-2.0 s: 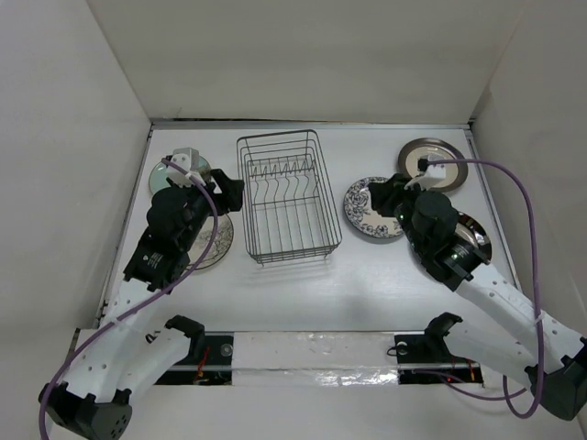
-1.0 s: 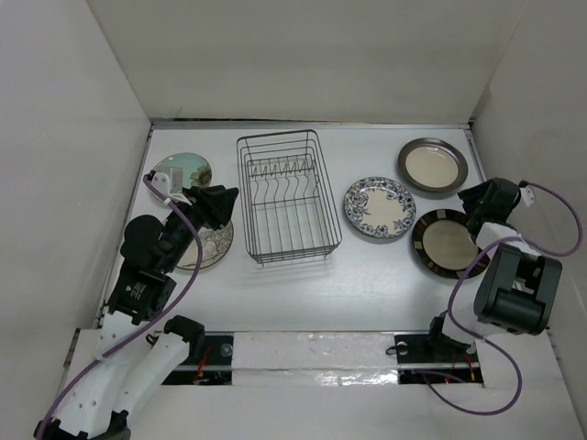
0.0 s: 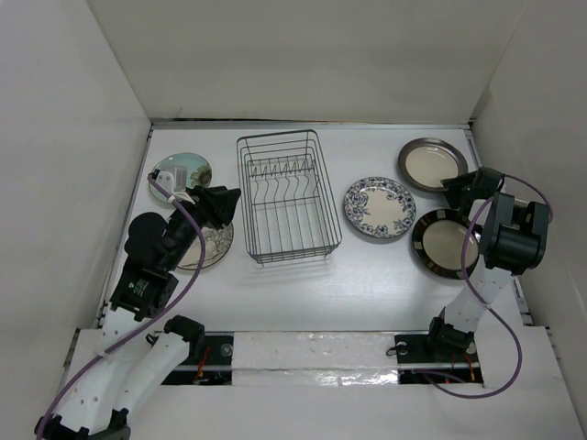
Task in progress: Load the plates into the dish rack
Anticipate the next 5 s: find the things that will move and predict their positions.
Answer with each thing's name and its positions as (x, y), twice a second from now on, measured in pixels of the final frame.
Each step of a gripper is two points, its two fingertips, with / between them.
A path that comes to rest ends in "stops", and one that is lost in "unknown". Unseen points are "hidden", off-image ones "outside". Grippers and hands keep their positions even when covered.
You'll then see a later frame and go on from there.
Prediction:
cream plate with grey rim: (433, 165) (426, 159) (380, 143) (335, 128) (311, 131) (312, 143) (311, 149) hidden (306, 160) stops
robot's right gripper: (442, 181)/(445, 191) (437, 178)/(437, 178) (417, 139)/(417, 140) (361, 117)/(361, 117) (333, 134)/(333, 134) (331, 147)/(331, 147) (327, 154)/(328, 154) (315, 158)/(317, 158) (302, 164)/(315, 165) (327, 145)/(342, 148) (422, 215)/(427, 219)

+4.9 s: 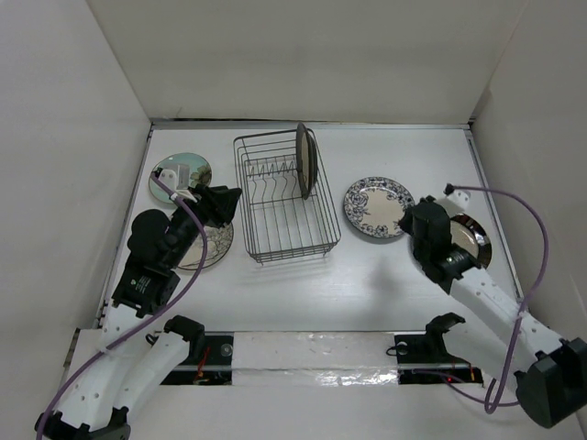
blue floral plate: (380, 207) (380, 207) (380, 207) (379, 206) (369, 193) (391, 176) (342, 125) (298, 99) (294, 118) (295, 132) (294, 146)
robot's left gripper: (227, 186)/(239, 188) (227, 187)/(240, 190) (228, 187)/(241, 190) (229, 187)/(242, 190) (232, 188)/(245, 191) (231, 188)/(245, 190) (230, 187)/(244, 190) (228, 187)/(241, 189) (220, 188)/(234, 189) (215, 188)/(229, 189) (201, 189)/(215, 189)
robot's right gripper: (410, 207)/(410, 207) (420, 230)/(428, 239) (378, 238)/(387, 248) (374, 229)/(380, 241) (372, 223)/(372, 223) (398, 203)/(398, 203) (397, 139)/(397, 139) (316, 115)/(316, 115) (293, 137)/(293, 137) (308, 123)/(308, 123) (299, 140)/(299, 140)

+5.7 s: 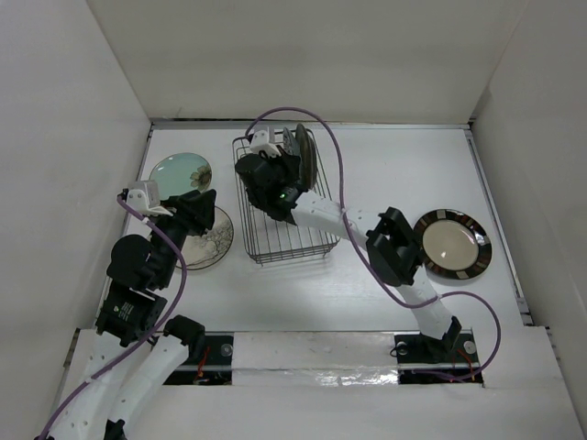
plate with dark striped rim: (451, 244) (451, 244) (451, 244) (451, 244) (451, 243) (447, 235) (437, 216) (410, 216) (412, 197) (377, 159) (311, 124)
robot's left gripper: (199, 189)/(214, 189) (203, 189)/(219, 189) (212, 189)/(226, 191) (217, 192)/(232, 195) (211, 192)/(226, 195) (209, 192)/(224, 195) (210, 191)/(225, 193) (211, 191)/(226, 193) (214, 190)/(229, 192) stops
robot's right gripper: (296, 157)/(296, 157) (282, 147)/(310, 145) (412, 173)/(412, 173) (491, 237)/(498, 263) (481, 259)/(484, 285) (467, 240)/(470, 258) (462, 233)/(462, 233) (438, 223)/(438, 223) (437, 214)/(437, 214) (431, 149)/(431, 149) (342, 114)/(342, 114)

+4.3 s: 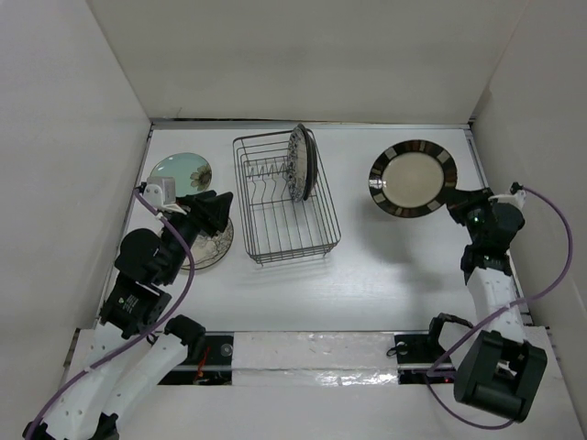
plate with dark striped rim: (413, 179) (337, 136) (298, 124) (288, 132) hidden (287, 164) stops
robot's left gripper: (216, 190)/(231, 192) (217, 190)/(232, 191) (215, 190)/(230, 192) (215, 190)/(230, 192) (215, 190)/(230, 192) (212, 190)/(227, 191) (219, 187)/(225, 187) (215, 174)/(219, 172) (161, 189)/(172, 173) (146, 199)/(156, 182) (154, 200)/(162, 187)
robot's right gripper: (443, 187)/(443, 187) (383, 122)/(383, 122) (321, 108)/(321, 108) (304, 118)/(304, 118) (297, 126)/(297, 126) (292, 147)/(292, 147) (282, 161)/(301, 159) (284, 154)/(308, 151) (309, 197)/(314, 196) (315, 203)/(321, 201) (317, 203)/(322, 201)

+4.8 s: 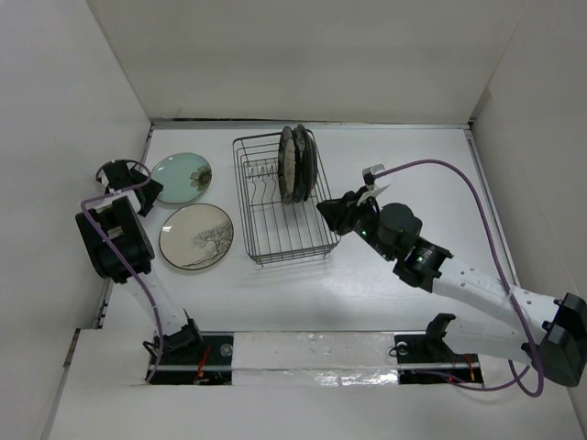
teal flower plate: (181, 178) (178, 172) (176, 167) (175, 156) (178, 135) (199, 143) (216, 157) (234, 160) (262, 144) hidden hidden
robot's left gripper: (152, 204)/(161, 189) (160, 193)/(165, 186) (158, 185)/(159, 183) (147, 171)/(149, 168) (142, 147)/(144, 144) (167, 160)/(169, 158) (185, 171)/(186, 170) (185, 182)/(194, 170) (200, 178)/(206, 175) (208, 181)/(209, 180) (205, 182)/(211, 178)
robot's right gripper: (317, 203)/(322, 201) (317, 201)/(323, 199) (319, 201)/(323, 200) (296, 195)/(314, 187) (242, 180)/(263, 168) (242, 150)/(262, 146) (234, 161)/(239, 160) (245, 161)/(248, 160) (285, 140)/(289, 140) (281, 153)/(285, 152) (284, 153)/(288, 152)

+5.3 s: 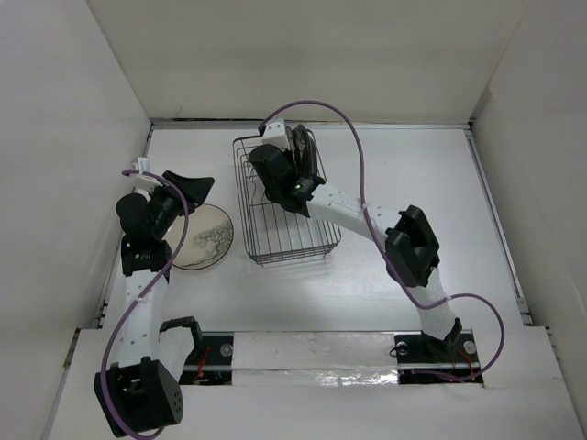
cream plate with tree pattern: (196, 236) (196, 236) (196, 236) (196, 236) (197, 236) (200, 225) (201, 219) (196, 220) (191, 220) (186, 191) (201, 182)
robot's left gripper: (203, 183)/(211, 178) (197, 189)/(206, 181) (175, 220)/(183, 210) (171, 261)/(184, 239) (190, 278)/(198, 255) (195, 257)/(197, 241) (196, 247)/(196, 244) (185, 242)/(185, 239) (177, 240)/(178, 237) (171, 213)/(172, 211) (181, 204)/(182, 201)
robot's right gripper: (283, 158)/(287, 157) (275, 170)/(287, 168) (267, 163)/(298, 158) (254, 175)/(283, 164) (257, 171)/(285, 158) (258, 174)/(286, 161) (253, 180)/(280, 166) (257, 181)/(269, 174) (216, 198)/(233, 186) (208, 188)/(226, 176) (214, 167)/(233, 157)

